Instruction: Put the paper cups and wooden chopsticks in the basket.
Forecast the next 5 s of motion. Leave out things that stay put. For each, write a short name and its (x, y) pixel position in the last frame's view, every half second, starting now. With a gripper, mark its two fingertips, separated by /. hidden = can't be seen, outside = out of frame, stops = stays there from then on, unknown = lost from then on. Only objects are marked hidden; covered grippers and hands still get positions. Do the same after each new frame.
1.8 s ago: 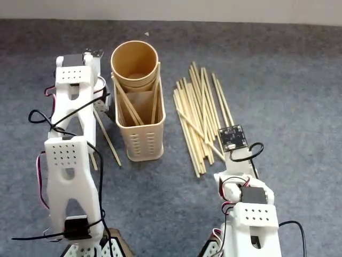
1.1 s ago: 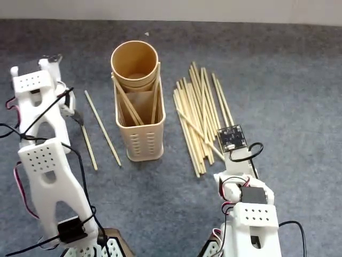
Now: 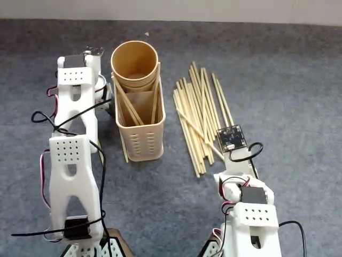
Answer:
beige plastic basket: (140, 115) (140, 115) (145, 114) (145, 114) (145, 114) (145, 114) (145, 114) (149, 113) (157, 111) (166, 109) (172, 114)
stack of brown paper cups: (135, 70) (135, 70) (147, 69) (147, 69) (147, 69) (147, 69) (147, 69) (154, 70) (171, 71) (187, 73) (201, 89)
wooden chopstick: (118, 123) (122, 123) (122, 123) (102, 123) (91, 124) (93, 123) (104, 123) (117, 121) stops
wooden chopstick: (95, 128) (95, 128) (95, 128) (81, 132) (74, 134) (76, 133) (86, 131) (97, 129) stops
left gripper: (116, 119)/(95, 117) (120, 110)/(102, 109) (126, 116)/(109, 115) (102, 115)/(84, 115) (84, 119)/(66, 120) (85, 126)/(66, 125) (101, 123)/(82, 121) (118, 120)/(99, 118) (129, 119)/(111, 117) (141, 119)/(124, 116) (134, 109)/(118, 107)
right gripper: (227, 174)/(235, 173) (227, 174)/(235, 173) (227, 174)/(235, 173) (227, 174)/(235, 173) (227, 174)/(235, 173) (226, 174)/(234, 173) (224, 174)/(232, 173) (224, 174)/(232, 173) (224, 174)/(232, 173) (224, 174)/(232, 173) (246, 170)/(254, 171)

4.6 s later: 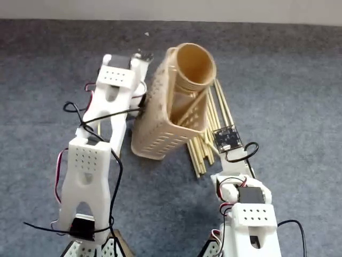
beige plastic basket: (167, 108) (173, 115) (178, 123) (183, 130) (183, 130) (184, 129) (185, 126) (177, 116) (148, 97) (136, 91) (137, 91)
stack of brown paper cups: (191, 73) (203, 94) (216, 114) (229, 135) (229, 135) (229, 135) (230, 133) (224, 112) (168, 62) (135, 43) (136, 43)
wooden chopstick: (120, 121) (116, 121) (113, 121) (109, 121) stops
wooden chopstick: (206, 141) (209, 142) (211, 143) (213, 143) (213, 143) (213, 143) (213, 143) (211, 144) (208, 146) stops
left gripper: (143, 119)/(126, 116) (132, 107)/(116, 105) (121, 95)/(106, 94) (110, 83)/(96, 83) (140, 129)/(127, 126) (163, 160)/(149, 155) (157, 133)/(135, 129) (143, 109)/(118, 108) (123, 113)/(97, 113) (116, 120)/(89, 118) (116, 123)/(97, 121)
right gripper: (224, 174)/(232, 173) (252, 170)/(260, 170) (279, 165)/(287, 167) (306, 161)/(314, 164) (284, 188)/(293, 190) (267, 210)/(275, 211) stops

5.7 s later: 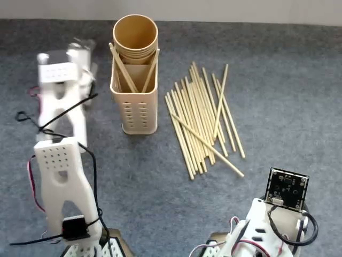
wooden chopstick: hidden hidden hidden (149, 63) (234, 74) stops
wooden chopstick: hidden (60, 113) (60, 113) (60, 113) (60, 113) (60, 113) (62, 114) (64, 116) hidden hidden (137, 42)
left gripper: (88, 105)/(81, 105) (90, 64)/(84, 64) (127, 65)/(122, 64) (151, 60)/(127, 62) (64, 60)/(45, 65) (47, 110)/(27, 113) (62, 129)/(47, 127) (52, 109)/(46, 108) (58, 80)/(52, 80) (96, 73)/(91, 72) (135, 65)/(129, 64)

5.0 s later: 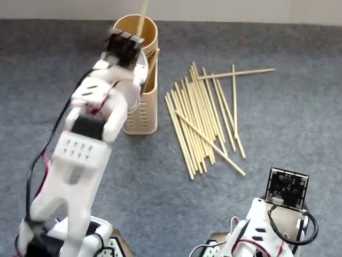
wooden chopstick: (137, 42) (153, 46) (151, 78) (151, 78) (151, 78) (151, 78) (151, 78) (151, 78) (151, 78) (151, 78) hidden
wooden chopstick: (204, 99) (204, 99) (204, 99) (204, 99) (204, 99) (203, 97) (203, 94) (203, 90) (166, 68) (130, 45) (110, 41)
wooden chopstick: (202, 104) (202, 104) (202, 104) (202, 104) (202, 104) (201, 104) (201, 100) (202, 97) (163, 73) (124, 50) (114, 53)
left gripper: (135, 65)/(129, 64) (149, 63)/(127, 62) (53, 88)/(32, 94) (71, 150)/(56, 152) (76, 157)/(63, 160) (81, 160)/(68, 161) stops
right gripper: (267, 210)/(275, 211) (267, 210)/(275, 211) (265, 209)/(274, 210) (265, 155)/(281, 154) (211, 130)/(229, 122) (207, 135)/(219, 130) (209, 131)/(218, 127) (211, 126)/(218, 123) (177, 105)/(184, 102) (143, 84)/(150, 82) (132, 74)/(141, 71)

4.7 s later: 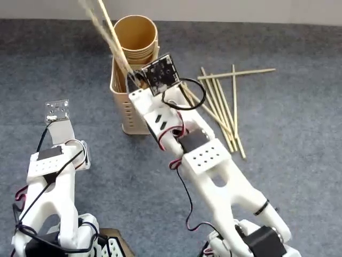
beige plastic basket: (135, 91) (139, 91) (142, 90) (141, 90) (138, 91) stops
stack of brown paper cups: (135, 43) (140, 42) (145, 42) (143, 42) (139, 42) (135, 43) stops
wooden chopstick: (115, 36) (106, 44) (98, 52) (93, 65) (89, 80) (84, 94) (84, 94) (80, 91) (79, 89) (80, 93) hidden
wooden chopstick: (108, 40) (119, 61) (129, 82) (130, 86) (127, 87) stops
left gripper: (82, 161)/(69, 163) (82, 161)/(69, 163) (82, 161)/(69, 163) (77, 144)/(62, 145) (70, 123)/(54, 124) (63, 102)/(45, 102) (82, 105)/(65, 98) (83, 105)/(67, 96) (77, 103)/(65, 96) (77, 106)/(69, 102) (47, 81)/(41, 81)
right gripper: (130, 76)/(137, 73) (133, 73)/(144, 70) (137, 70)/(150, 67) (152, 80)/(166, 76) (170, 93)/(183, 88) (188, 106)/(201, 101) (187, 121)/(199, 114) (186, 126)/(198, 120) (186, 126)/(198, 120) (187, 130)/(199, 124) (192, 127)/(203, 121)

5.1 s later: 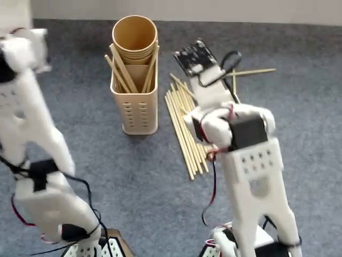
wooden chopstick: hidden hidden hidden (145, 35) (159, 38) (184, 95) (189, 109) (189, 109) (192, 109) (206, 116) (205, 119)
left gripper: (40, 75)/(34, 75) (126, 54)/(120, 53) (132, 55)/(126, 54) (139, 57)/(133, 56) (152, 57)/(132, 56) (122, 61)/(100, 62) (93, 106)/(75, 108) (74, 153)/(60, 155) (75, 154)/(62, 156) stops
right gripper: (193, 125)/(204, 120) (204, 147)/(214, 144) (200, 152)/(210, 149) (196, 157)/(205, 153) (194, 158)/(203, 155) (202, 155)/(212, 151) (197, 142)/(210, 136) (186, 128)/(203, 120) (195, 127)/(207, 122) (203, 123)/(212, 119) (198, 123)/(212, 119)

